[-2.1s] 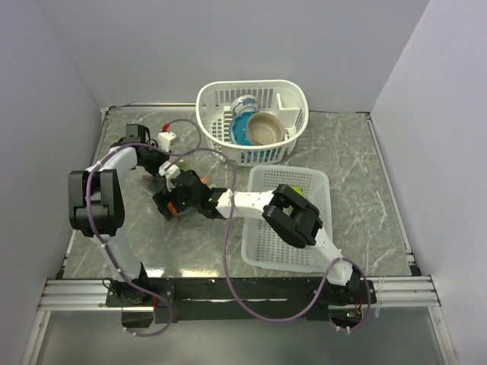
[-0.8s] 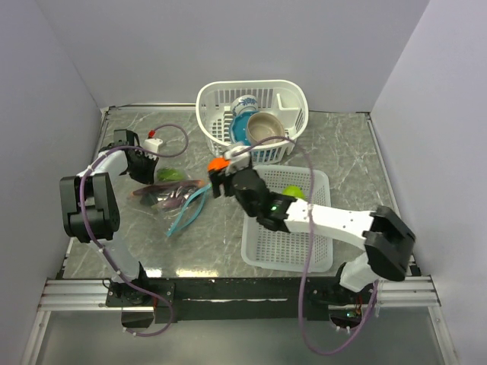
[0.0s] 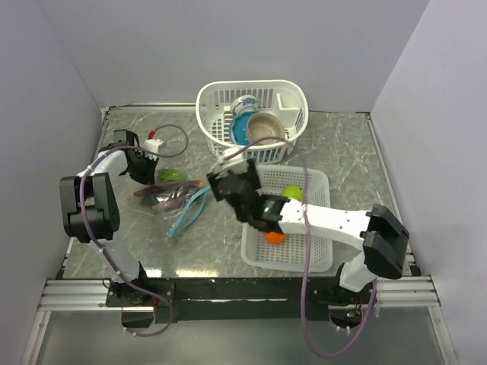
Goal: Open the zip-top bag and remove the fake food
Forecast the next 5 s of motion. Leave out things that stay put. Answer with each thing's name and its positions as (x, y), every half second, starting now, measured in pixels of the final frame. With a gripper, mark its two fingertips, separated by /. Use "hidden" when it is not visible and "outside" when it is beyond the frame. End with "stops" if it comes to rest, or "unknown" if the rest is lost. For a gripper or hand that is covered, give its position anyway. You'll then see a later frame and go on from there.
clear zip-top bag with blue seal: (172, 199) (172, 199) (169, 196) (166, 192) (166, 192) (167, 189) (173, 194) (169, 190) (173, 195) (175, 196) (180, 197)
fake orange: (275, 233) (264, 246) stops
purple fake eggplant: (177, 199) (177, 199) (174, 198) hidden hidden hidden (180, 199) (179, 196) hidden hidden (211, 180)
grey fake fish: (163, 197) (163, 197) (163, 197) (162, 195) (162, 195) (164, 195) (169, 198) (166, 196) (175, 202) (176, 203) (180, 204)
orange and dark red fake meat slab: (170, 189) (170, 189) (168, 189) (168, 188) (168, 188) (167, 186) (170, 191) (167, 189) (171, 194) (173, 195) (177, 197)
green fake leafy vegetable: (171, 175) (171, 175) (170, 175) hidden (169, 174) (168, 171) (172, 174) (171, 174) (170, 181) (170, 182) (170, 185)
robot's left gripper: (155, 183)/(155, 183) (155, 184)/(155, 184) (156, 184)/(156, 184) (158, 184)/(158, 184) (159, 184)/(159, 184) (158, 185)/(158, 185) (160, 188)/(160, 188) (161, 190)/(161, 190) (163, 194)/(163, 194) (162, 196)/(162, 196) (161, 197)/(161, 197)
robot's right gripper: (220, 180)/(245, 171) (201, 212)/(205, 209) (177, 207)/(190, 195) (168, 207)/(184, 188) (165, 202)/(183, 186) (164, 194)/(185, 183) (186, 206)/(206, 197) (169, 191)/(192, 182) (184, 197)/(206, 189) (189, 201)/(208, 194) (204, 197)/(215, 193)

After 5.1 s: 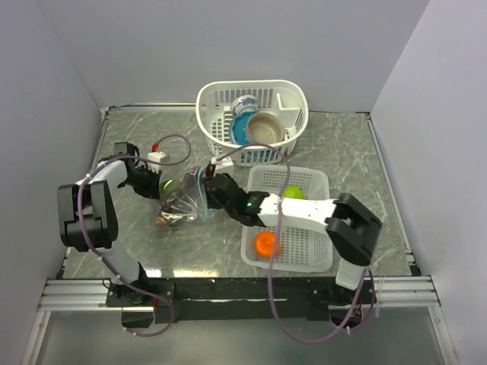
clear zip-top bag with blue seal: (181, 197) (183, 198) (179, 200) (177, 201) (176, 198) (175, 182) (176, 203) (172, 202) stops
fake orange: (267, 244) (267, 244) (267, 244) (267, 244) (267, 244) (267, 244) (266, 243) (255, 241) (266, 240) stops
purple fake eggplant: (211, 180) (234, 179) (259, 177) (267, 207) (266, 210) hidden (266, 205) hidden (252, 204) stops
grey fake fish: (181, 205) (180, 205) (174, 204) (171, 203) (169, 202) (171, 185) (171, 206) (168, 207) stops
orange and dark red fake meat slab: (179, 197) (179, 197) (177, 196) (174, 196) (171, 195) (173, 181) (175, 200) stops
green fake leafy vegetable: (170, 186) (168, 184) (170, 181) (169, 180) (173, 177) (177, 164) (178, 182) stops
round green fake lime: (292, 195) (292, 195) (292, 195) hidden hidden (294, 192) (292, 191) (264, 188) (273, 184) (280, 183) (278, 184)
shallow white perforated basket: (288, 218) (288, 218) (288, 218) (288, 218) (288, 218) (288, 218) (283, 216) (271, 208) (279, 209) stops
robot's left gripper: (159, 197)/(159, 197) (154, 190)/(154, 190) (151, 175)/(151, 175) (143, 173)/(161, 178) (158, 176)/(158, 176) (169, 156)/(169, 156) (163, 183)/(163, 183) (166, 184)/(166, 184) stops
robot's right gripper: (208, 194)/(219, 191) (227, 193)/(238, 191) (269, 169)/(281, 171) (271, 182)/(298, 187) (265, 181)/(292, 185) (239, 192)/(265, 190) (221, 193)/(245, 188) (205, 200)/(225, 190) (232, 198)/(255, 190) (197, 210)/(202, 204) (183, 216)/(195, 204)

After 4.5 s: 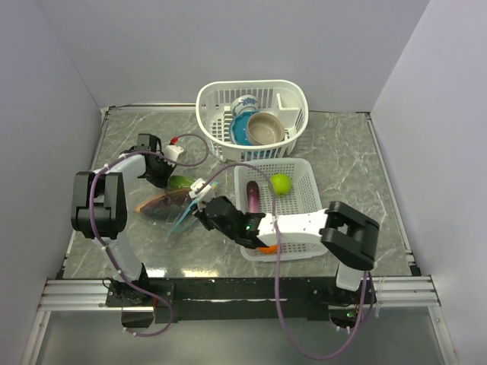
grey fake fish: (167, 208) (167, 208) (166, 209) (164, 210) (164, 210) (164, 211) (164, 212) (175, 215) (200, 214) (242, 196) (266, 195)
robot's left gripper: (166, 186)/(166, 186) (166, 186)/(166, 186) (165, 186)/(165, 186) (168, 188)/(168, 188) (168, 188)/(168, 188) (168, 189)/(168, 189) (170, 191)/(170, 191) (170, 196)/(170, 196) (166, 192)/(166, 192) stops
robot's right gripper: (197, 211)/(202, 207) (182, 216)/(195, 202) (173, 216)/(188, 196) (165, 218)/(178, 201) (176, 226)/(190, 208) (174, 224)/(187, 205) (170, 226)/(179, 210) (183, 226)/(186, 223) (202, 221)/(205, 218) (261, 197)/(266, 195) (242, 200)/(268, 189)

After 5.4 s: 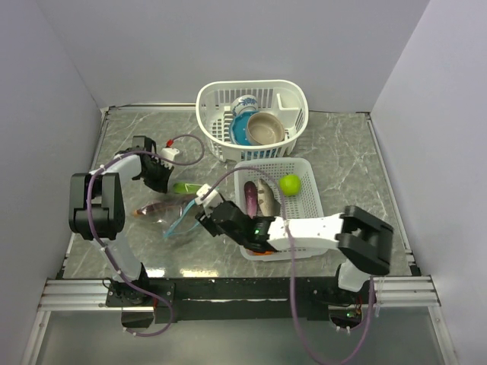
clear zip-top bag with blue seal: (172, 208) (167, 208) (167, 208) (166, 204) (162, 200) (165, 202) (165, 202) (167, 213) (164, 219) (167, 224) (169, 221)
orange and dark red fake meat slab: (171, 205) (169, 205) (169, 206) (168, 202) (164, 201) (165, 201) (166, 203) (172, 216) (168, 225) (170, 229) (181, 232)
green fake leafy vegetable: (186, 188) (188, 189) (189, 191) hidden hidden (192, 188) hidden hidden hidden hidden (199, 211)
robot's left gripper: (167, 192)/(167, 192) (170, 190)/(170, 190) (170, 190)/(170, 190) (170, 190)/(170, 190) (169, 190)/(169, 190) (170, 190)/(170, 190) (171, 191)/(171, 191) (177, 203)/(177, 203) (179, 210)/(179, 210) (178, 205)/(178, 205) (176, 199)/(176, 199)
robot's right gripper: (204, 218)/(215, 207) (185, 222)/(198, 206) (186, 222)/(196, 208) (182, 210)/(197, 190) (173, 199)/(188, 179) (181, 205)/(181, 205) (179, 206)/(193, 186) (174, 201)/(189, 180) (173, 217)/(187, 197) (191, 231)/(192, 229) (198, 235)/(198, 235)

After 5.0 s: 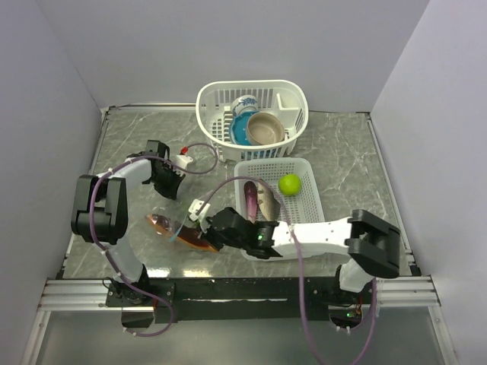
clear zip-top bag with blue seal: (169, 221) (183, 198) (175, 210) (181, 217) (172, 215) stops
fake orange: hidden (263, 243) (262, 242) (258, 229) (259, 227) (259, 228) hidden (259, 230) (259, 230) (259, 230) hidden
orange and dark red fake meat slab: (182, 233) (227, 195) (273, 180) (279, 198) (279, 200) (278, 198) stops
green fake leafy vegetable: (199, 211) (194, 198) (191, 196) (195, 202) (189, 202) (187, 202) (186, 202) (187, 204) (185, 204) (187, 207) (198, 208)
robot's left gripper: (175, 198)/(175, 198) (167, 191)/(167, 191) (171, 173)/(171, 173) (171, 186)/(171, 186) (166, 192)/(166, 192) (165, 190)/(165, 190) (165, 190)/(165, 190) (170, 190)/(170, 190) (177, 194)/(177, 194) (182, 200)/(182, 200) (169, 196)/(169, 196)
robot's right gripper: (200, 234)/(200, 234) (243, 202)/(243, 202) (284, 199)/(285, 199) (242, 195)/(271, 186) (200, 226)/(216, 212) (191, 215)/(206, 201) (198, 225)/(212, 210) (187, 221)/(201, 205) (182, 218)/(199, 201) (183, 218)/(193, 207) (198, 217)/(208, 207)

